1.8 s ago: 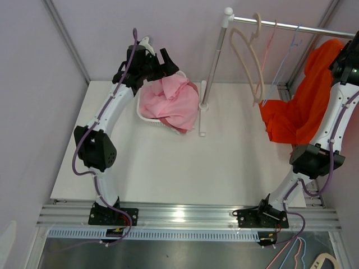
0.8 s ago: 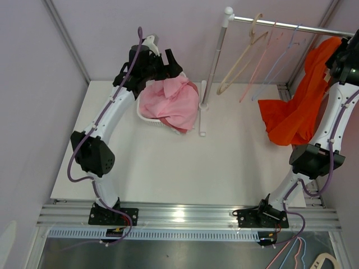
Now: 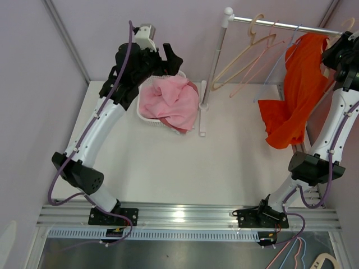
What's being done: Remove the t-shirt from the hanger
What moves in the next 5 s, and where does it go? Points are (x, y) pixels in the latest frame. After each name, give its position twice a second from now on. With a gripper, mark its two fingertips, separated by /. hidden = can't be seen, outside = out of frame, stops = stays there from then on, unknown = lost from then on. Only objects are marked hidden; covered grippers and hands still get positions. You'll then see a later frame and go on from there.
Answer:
orange t-shirt: (296, 96) (288, 111) (285, 113) (289, 105) (292, 99) (290, 105) (283, 121) (280, 119) (276, 127) (269, 141) (268, 139)
beige plastic hanger: (325, 64) (313, 81) (312, 79) (316, 69) (320, 62) (318, 72) (310, 93) (305, 92) (303, 95) (298, 105) (298, 109)
robot's left gripper: (162, 58)/(182, 60) (199, 100)/(211, 122) (228, 129)/(234, 152) (228, 129)/(234, 151) (232, 126)/(238, 149) (245, 123)/(252, 146) (261, 151)/(262, 177) (271, 149)/(274, 173) (268, 180)/(268, 180) (258, 210)/(258, 210) (270, 179)/(270, 179)
robot's right gripper: (325, 53)/(327, 54) (311, 73)/(314, 74) (311, 69)/(314, 70) (315, 59)/(318, 60) (318, 49)/(320, 50) (319, 61)/(321, 62) (308, 85)/(310, 87) (303, 83)/(305, 85) (305, 76)/(307, 78) (299, 93)/(301, 94) (304, 91)/(306, 92)

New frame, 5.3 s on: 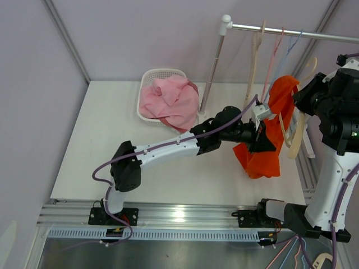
orange t-shirt: (267, 134) (259, 146) (254, 149) (245, 148) (204, 119) (155, 74) (165, 74) (167, 88) (168, 94) (164, 97) (161, 99)
beige plastic hanger: (296, 112) (293, 114) (303, 106) (309, 87) (321, 71) (322, 69) (314, 70) (309, 72) (307, 73) (310, 75) (312, 76)
robot's left gripper: (276, 149)/(276, 149) (277, 137)/(277, 137) (245, 179)/(245, 179) (222, 146)/(222, 146) (192, 64)/(192, 64) outside (170, 6)/(170, 6) (167, 60)/(167, 60) (172, 85)/(172, 85) (167, 94)/(167, 94) (159, 103)/(159, 103)
robot's right gripper: (295, 95)/(298, 97) (292, 99)/(294, 100) (306, 93)/(309, 95) (315, 70)/(318, 71) (329, 57)/(331, 58) (326, 54)/(329, 55) (314, 60)/(316, 61) (312, 61)/(314, 62) (310, 60)/(315, 63) (309, 48)/(331, 60) (314, 45)/(337, 57)

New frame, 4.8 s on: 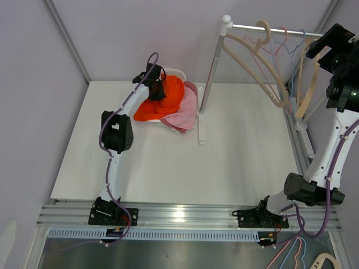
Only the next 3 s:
beige plastic hanger: (309, 76) (318, 76) (320, 72) (315, 71) (319, 71) (321, 71) (316, 71)
robot's left gripper: (160, 100)/(160, 100) (154, 105)/(160, 104) (139, 87)/(158, 84) (122, 96)/(142, 95) (142, 114)/(159, 120) (143, 120)/(160, 128) (143, 120)/(161, 127)
robot's right gripper: (313, 44)/(336, 56) (309, 47)/(333, 59) (307, 49)/(330, 61) (274, 67)/(292, 75) (237, 91)/(253, 88) (226, 121)/(240, 114) (225, 123)/(238, 116)

